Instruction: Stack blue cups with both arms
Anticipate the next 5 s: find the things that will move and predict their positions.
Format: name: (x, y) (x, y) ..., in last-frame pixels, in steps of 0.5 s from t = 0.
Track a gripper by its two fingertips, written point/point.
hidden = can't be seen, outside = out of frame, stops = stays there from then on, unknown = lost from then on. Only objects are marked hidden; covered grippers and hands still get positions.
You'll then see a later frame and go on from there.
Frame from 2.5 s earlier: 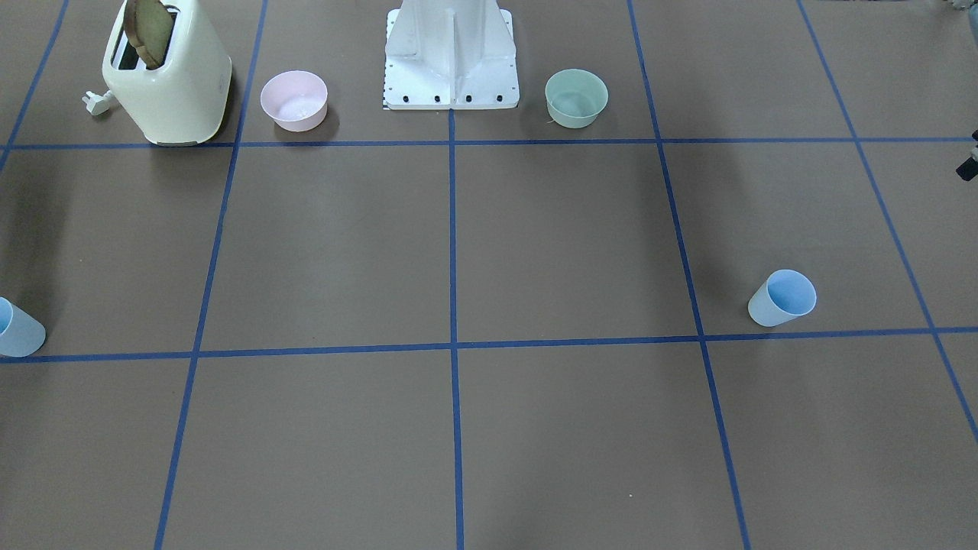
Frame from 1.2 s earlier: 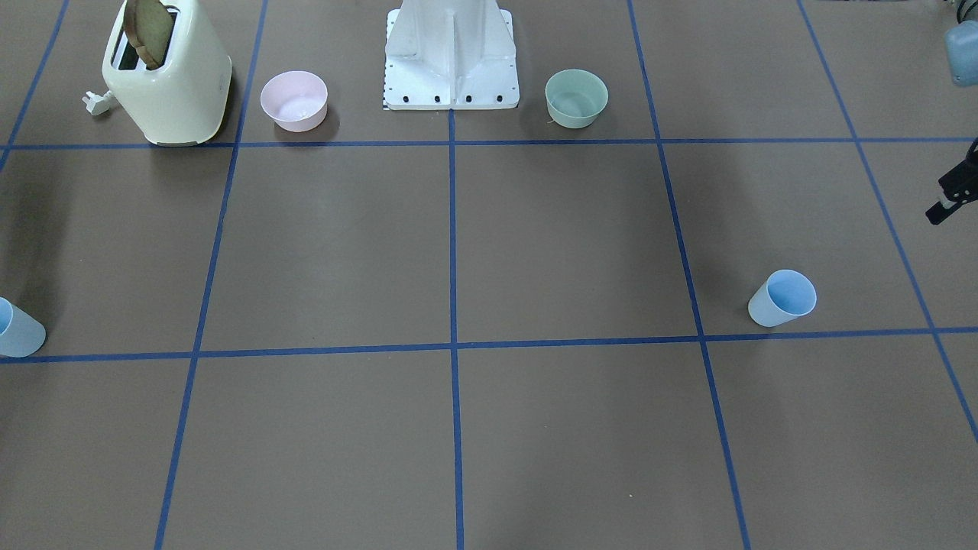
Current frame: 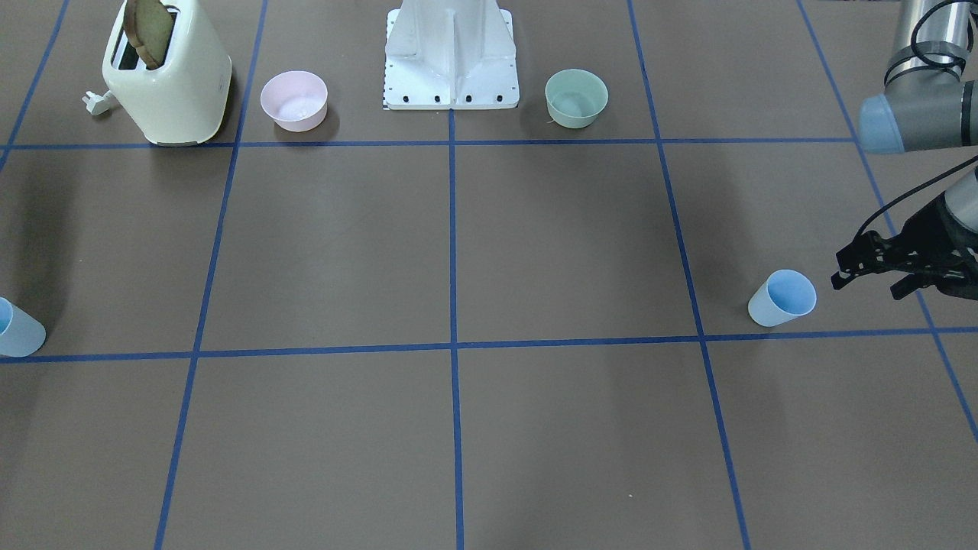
robot's left gripper: (892, 294)/(835, 283) (871, 304)/(815, 295) (861, 307)/(805, 297) (860, 311)/(805, 302) (850, 311)/(796, 301) (844, 307)/(792, 297) (842, 307)/(793, 298) stops

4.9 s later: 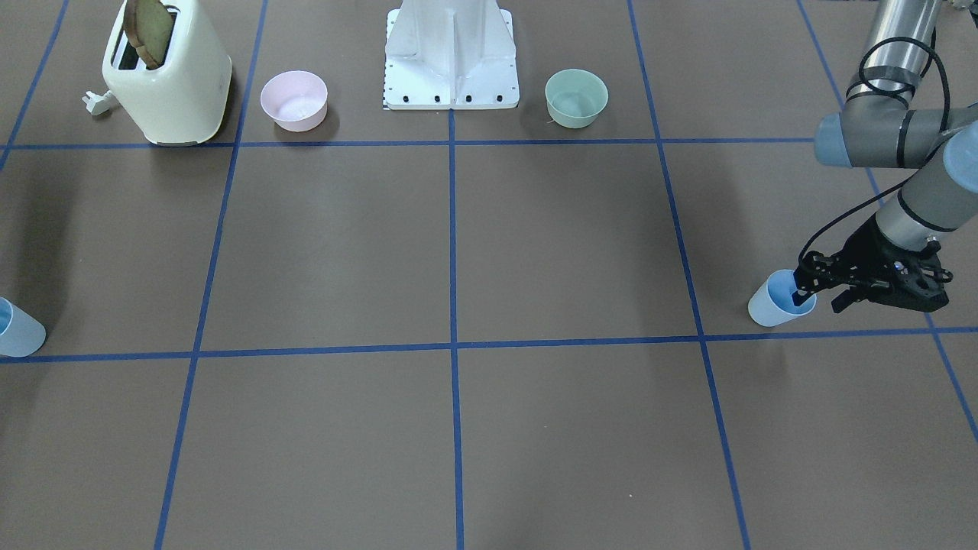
light blue cup: (782, 298) (783, 301) (780, 299) (767, 288) (741, 277) (644, 264) (547, 250) (462, 238) (459, 238) stops
light blue cup: (11, 327) (8, 329) (8, 332) (15, 339) (30, 343) (97, 328) (164, 314) (223, 300) (229, 296) (236, 291) (250, 284)
robot's left gripper: (835, 307)/(795, 300) (825, 307)/(802, 303) (812, 305)/(811, 305) (805, 301)/(804, 301) (782, 279)/(781, 279) (686, 264)/(685, 264) (547, 241)/(546, 241) (489, 231)/(487, 231) (482, 231)/(481, 231) (480, 230)/(479, 230) (483, 228)/(469, 228)
robot's right gripper: outside outside outside outside outside (32, 345)/(30, 345) (129, 310)/(127, 310) (196, 291)/(194, 291) (207, 282)/(205, 282) stops

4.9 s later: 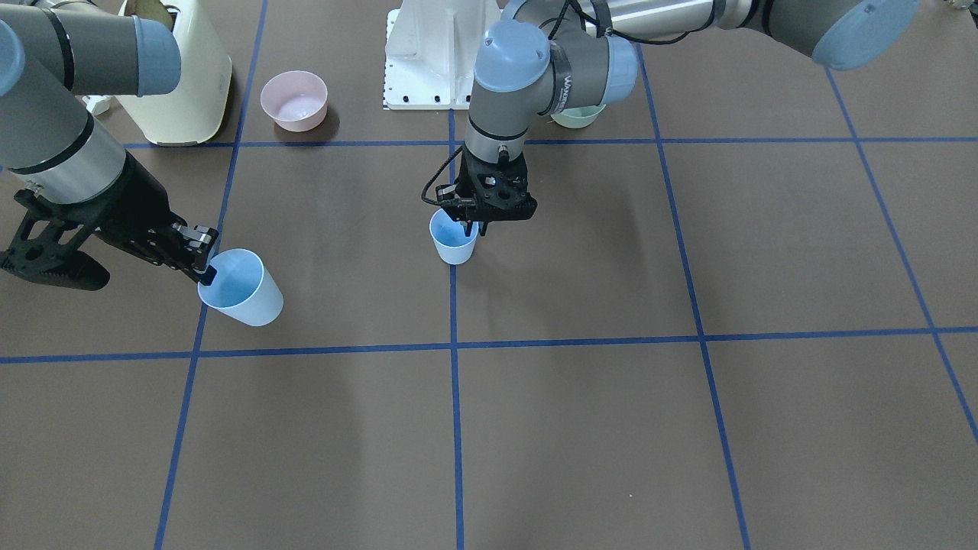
light blue cup: (241, 287) (314, 257) (386, 226) (442, 202) (448, 199) (448, 199) (448, 199) (448, 199) (448, 199) (448, 203) (449, 207)
robot's left gripper: (482, 229)/(472, 229) (516, 216)/(461, 212) (686, 230)/(623, 219) (857, 249)/(788, 232) (926, 242)/(855, 224) (931, 240)/(862, 222) (932, 240)/(862, 222) (936, 245)/(868, 227) (963, 256)/(895, 237) outside/(924, 234) outside/(930, 230)
robot's right gripper: (211, 280)/(209, 279) (244, 264)/(242, 264) (354, 225)/(352, 225) (421, 190)/(419, 190) (423, 190)/(421, 190) (424, 190)/(422, 190) (424, 191)/(422, 190) (424, 190)/(422, 189) (424, 189)/(423, 189) (424, 192)/(423, 192) (426, 199)/(424, 198)

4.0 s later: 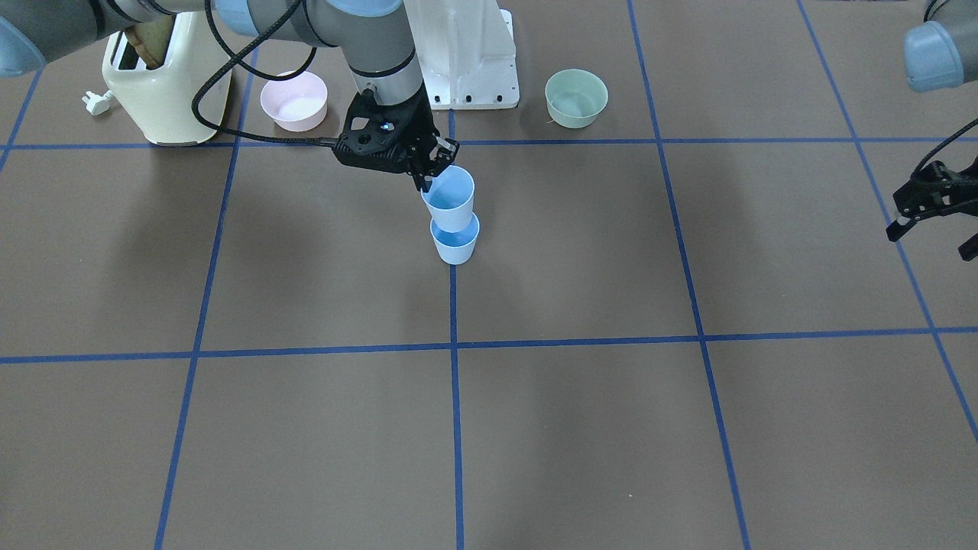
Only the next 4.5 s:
light blue cup: (448, 199) (448, 203) (449, 206) (450, 212) (451, 221) (452, 229) stops
robot's left gripper: (961, 256)/(894, 237) outside/(924, 234) outside/(930, 230) outside/(931, 230) outside/(931, 229) outside/(936, 224) outside/(950, 217) outside/(965, 211) stops
robot's right gripper: (424, 189)/(423, 189) (424, 192)/(422, 192) (426, 198)/(424, 198) (424, 201)/(422, 201) (434, 210)/(397, 205) (328, 254)/(263, 253) (96, 293)/(19, 298) outside outside outside

